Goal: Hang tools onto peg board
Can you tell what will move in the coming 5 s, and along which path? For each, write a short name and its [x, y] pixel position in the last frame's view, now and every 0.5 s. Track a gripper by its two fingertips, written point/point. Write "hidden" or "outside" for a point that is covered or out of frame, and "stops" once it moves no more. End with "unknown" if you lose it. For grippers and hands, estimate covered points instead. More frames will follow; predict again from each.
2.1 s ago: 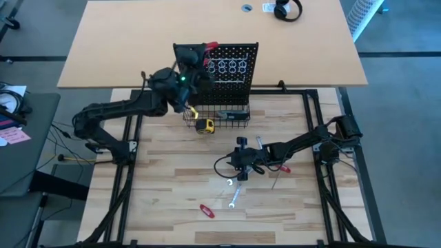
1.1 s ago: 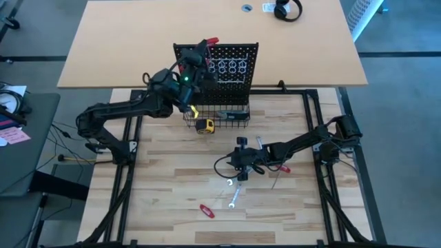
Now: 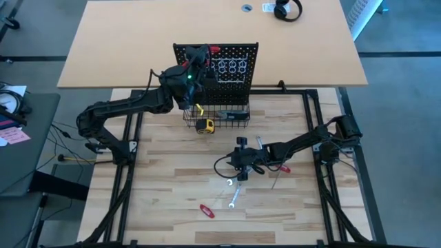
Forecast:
red T-handle hex key: [210, 52] [209, 50] [209, 53] [211, 61] stops
robot's left gripper: [206, 45]/[206, 52] [203, 45]/[203, 51] [203, 43]/[203, 51] [202, 41]/[204, 53] [186, 50]/[196, 65] [183, 75]/[190, 91] [166, 88]/[176, 102] [172, 96]/[184, 107] [172, 97]/[184, 108] [165, 95]/[177, 105] [166, 96]/[178, 107]
robot's right gripper: [226, 162]/[226, 156] [226, 162]/[226, 156] [226, 162]/[226, 156] [226, 162]/[226, 156] [226, 162]/[226, 156] [224, 162]/[224, 155] [220, 151]/[220, 144] [215, 114]/[217, 100] [220, 84]/[224, 70] [223, 79]/[227, 67] [217, 71]/[222, 59]

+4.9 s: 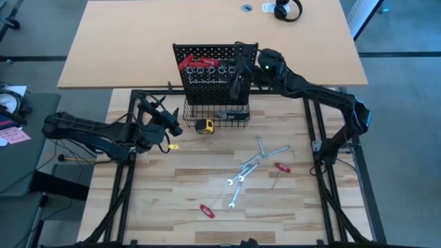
red T-handle hex key: [209, 63] [209, 63] [209, 64] [207, 59] [207, 52] [209, 52] [209, 57] [209, 60] [209, 63] stops
red T-handle hex key: [281, 170] [281, 170] [281, 170] [281, 170] [281, 170] [281, 170] [281, 170] [281, 170] [281, 170] [275, 175] [265, 183]
robot's left gripper: [166, 96]/[178, 107] [168, 97]/[180, 108] [167, 96]/[179, 107] [167, 96]/[179, 107] [167, 96]/[179, 107] [167, 96]/[179, 107] [167, 96]/[179, 107] [167, 96]/[179, 107] [174, 101]/[184, 113] [185, 113]/[192, 125] [186, 113]/[192, 125]
robot's right gripper: [217, 73]/[221, 61] [214, 70]/[218, 60] [215, 66]/[217, 63] [215, 60]/[216, 57] [217, 51]/[218, 49] [218, 52]/[219, 50] [217, 59]/[219, 55] [220, 71]/[224, 58] [243, 151]/[239, 142] [274, 182]/[274, 176] [287, 176]/[291, 167]

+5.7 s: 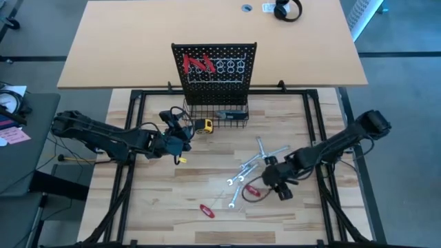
red T-handle hex key: [251, 194] [251, 194] [248, 192] [244, 191] [244, 192] [234, 195] [214, 205] [214, 205] [217, 204] [219, 204] [221, 203]
red T-handle hex key: [209, 209] [209, 209] [209, 209] [209, 209] [209, 209] [206, 211] [198, 215] [198, 215] [201, 210] [204, 204] [204, 198]
robot's left gripper: [186, 113]/[192, 125] [186, 113]/[192, 125] [187, 113]/[193, 126] [187, 113]/[193, 126] [187, 113]/[193, 126] [188, 113]/[194, 126] [193, 131]/[197, 144] [195, 195]/[190, 206] [197, 204]/[194, 208] [199, 202]/[198, 202] [196, 192]/[196, 192]
robot's right gripper: [269, 190]/[265, 181] [260, 197]/[251, 185] [256, 198]/[245, 188] [252, 195]/[244, 183] [247, 191]/[244, 182] [246, 187]/[245, 185] [243, 184]/[242, 181] [236, 184]/[235, 179] [236, 191]/[235, 186] [237, 194]/[235, 188] [234, 194]/[232, 189]

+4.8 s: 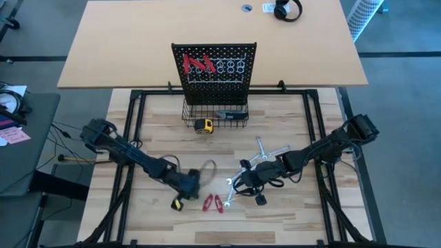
red T-handle hex key: [205, 201] [203, 193] [202, 189] [203, 188] [205, 187] [209, 180] [227, 113] [231, 77] [230, 68] [229, 66] [229, 65]
robot's left gripper: [198, 198]/[198, 198] [196, 188]/[196, 188] [196, 189]/[196, 189] [198, 186]/[198, 186] [198, 186]/[198, 186] [199, 183]/[198, 186] [200, 170]/[200, 177] [200, 170]/[200, 177] [200, 170]/[200, 177] [200, 170]/[200, 176] [205, 165]/[205, 172]
robot's right gripper: [236, 194]/[234, 189] [220, 192]/[217, 185] [212, 193]/[206, 181] [206, 190]/[202, 183] [205, 189]/[202, 185] [209, 179]/[208, 176] [225, 111]/[226, 107] [232, 73]/[234, 70] [228, 70]/[230, 66] [230, 65]/[231, 61] [230, 64]/[232, 60]

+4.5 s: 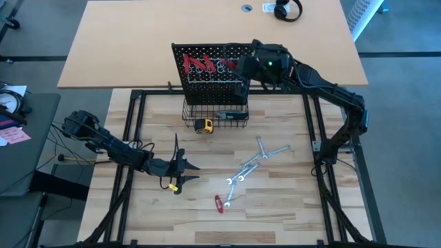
red T-handle hex key: [229, 66] [229, 65] [234, 57] [237, 89] [224, 133] [219, 135] [218, 135] [218, 115] [218, 95] [219, 80] [219, 68]
robot's left gripper: [200, 170]/[200, 176] [205, 165]/[205, 172] [215, 156]/[216, 164] [212, 153]/[212, 161] [210, 134]/[211, 145] [218, 127]/[220, 140] [218, 129]/[219, 133] [219, 132]/[219, 133] [221, 115]/[221, 117] [213, 56]/[214, 58] [217, 49]/[218, 51]
robot's right gripper: [230, 65]/[231, 61] [230, 64]/[232, 60] [235, 60]/[237, 56] [237, 81]/[238, 76] [226, 134]/[225, 130] [221, 136]/[220, 132] [221, 137]/[219, 134] [224, 137]/[222, 131] [254, 131]/[252, 119] [269, 159]/[267, 147] [271, 169]/[268, 157]

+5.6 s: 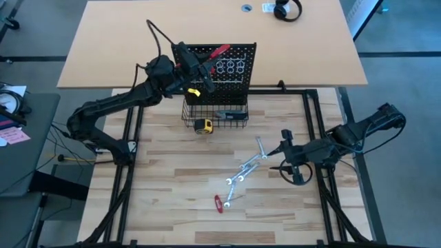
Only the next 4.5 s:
red T-handle hex key: [219, 53] [220, 54] [220, 58] [220, 64] stops
robot's left gripper: [217, 52]/[218, 54] [216, 52]/[217, 54] [220, 57]/[221, 59] [215, 54]/[221, 63] [201, 71]/[206, 81] [207, 131]/[209, 138] [202, 157]/[204, 163] [201, 157]/[203, 163] [200, 156]/[202, 161] [193, 164]/[196, 169]
robot's right gripper: [270, 168]/[268, 156] [271, 168]/[268, 156] [270, 168]/[268, 156] [270, 169]/[268, 156] [267, 169]/[264, 157] [264, 173]/[261, 162] [250, 176]/[248, 165] [241, 198]/[235, 186] [228, 204]/[222, 194] [223, 204]/[220, 197]

